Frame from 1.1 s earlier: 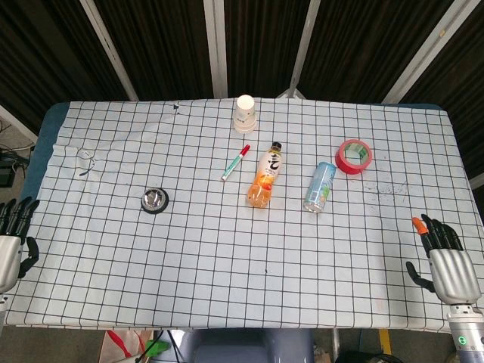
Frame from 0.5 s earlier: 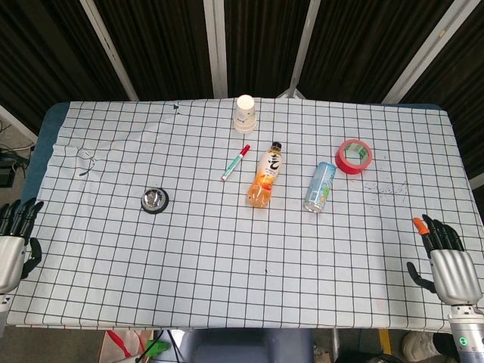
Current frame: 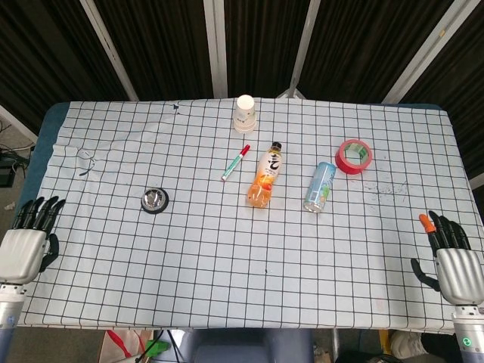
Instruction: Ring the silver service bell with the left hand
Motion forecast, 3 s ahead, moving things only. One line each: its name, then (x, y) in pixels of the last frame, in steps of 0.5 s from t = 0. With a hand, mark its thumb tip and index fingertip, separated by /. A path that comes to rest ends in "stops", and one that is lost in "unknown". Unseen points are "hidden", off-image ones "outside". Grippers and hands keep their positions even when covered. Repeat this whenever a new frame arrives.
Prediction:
left robot hand: (53, 234)/(64, 200) (115, 209)/(132, 183) (150, 204)/(165, 181) (167, 197)/(174, 186) (155, 203)/(165, 185) (92, 224)/(106, 189) (44, 245)/(54, 208)

